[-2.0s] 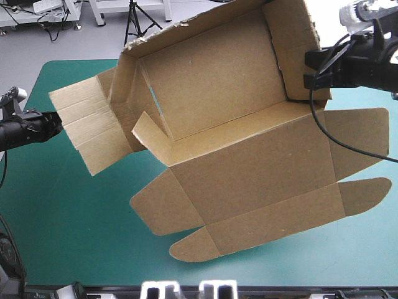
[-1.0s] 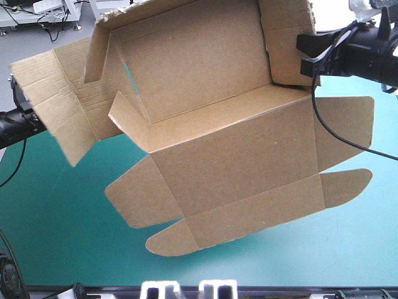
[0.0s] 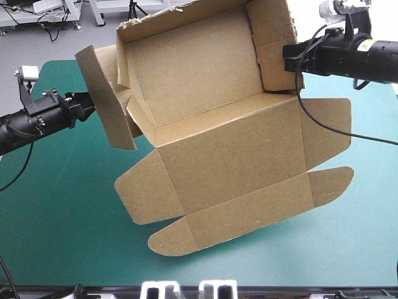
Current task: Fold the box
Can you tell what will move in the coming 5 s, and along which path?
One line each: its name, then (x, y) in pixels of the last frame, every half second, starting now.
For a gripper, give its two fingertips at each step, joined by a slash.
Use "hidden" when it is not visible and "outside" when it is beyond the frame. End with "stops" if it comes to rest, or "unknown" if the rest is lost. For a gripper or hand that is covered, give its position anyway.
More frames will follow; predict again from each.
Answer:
brown cardboard box: (216, 125) (218, 123) (221, 122) (212, 123) (197, 134) (187, 146) (184, 157) (197, 181) (204, 190) stops
left gripper: (106, 96)/(108, 100) (115, 98)/(116, 103) (123, 101)/(125, 107) (125, 105)/(127, 111) (119, 110)/(120, 116) (109, 108)/(111, 114) (109, 110)/(112, 118) (137, 123)/(145, 128) (149, 130)/(163, 131) (152, 131)/(170, 131) (153, 131)/(171, 131)
right gripper: (284, 51)/(286, 63) (282, 51)/(284, 62) (281, 51)/(283, 62) (268, 54)/(272, 65) (238, 69)/(238, 84) (225, 81)/(227, 94) (230, 102)/(241, 104) (228, 114)/(244, 114) (226, 120)/(243, 121) (228, 117)/(245, 124) (228, 117)/(245, 126)

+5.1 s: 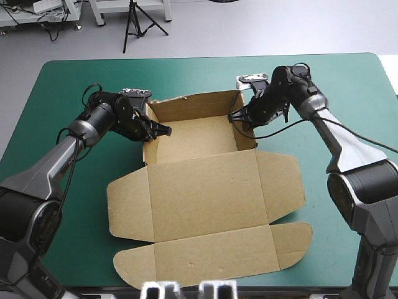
brown cardboard box: (207, 191) (213, 194) (213, 194) (213, 194) (236, 186) (276, 172) (316, 157) (315, 159) (314, 161) stops
left gripper: (153, 131)/(171, 131) (151, 131)/(168, 130) (121, 98)/(136, 110) (87, 167)/(96, 205) (76, 225)/(82, 273) (74, 229)/(82, 276) (72, 232)/(83, 278) (71, 232)/(82, 277) (71, 231)/(82, 276) (71, 228)/(82, 274) (80, 228)/(90, 276)
right gripper: (228, 118)/(245, 126) (229, 122)/(244, 129) (232, 98)/(246, 104) (230, 97)/(244, 104) (258, 99)/(273, 110) (309, 92)/(325, 105) (360, 85)/(378, 101) (362, 82)/(380, 98) (363, 80)/(379, 95) (352, 83)/(374, 96) (332, 152)/(355, 147)

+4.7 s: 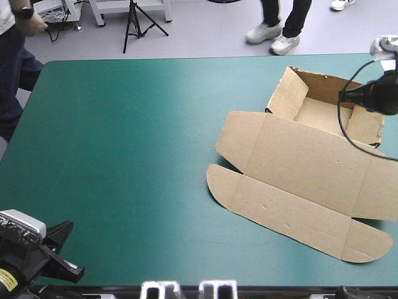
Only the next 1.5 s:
left gripper: (72, 224)/(83, 270) (87, 232)/(95, 280) (81, 239)/(93, 283) (79, 242)/(91, 284)
right gripper: (340, 96)/(367, 105) (325, 198)/(346, 182) (312, 249)/(332, 223) (309, 258)/(329, 231)

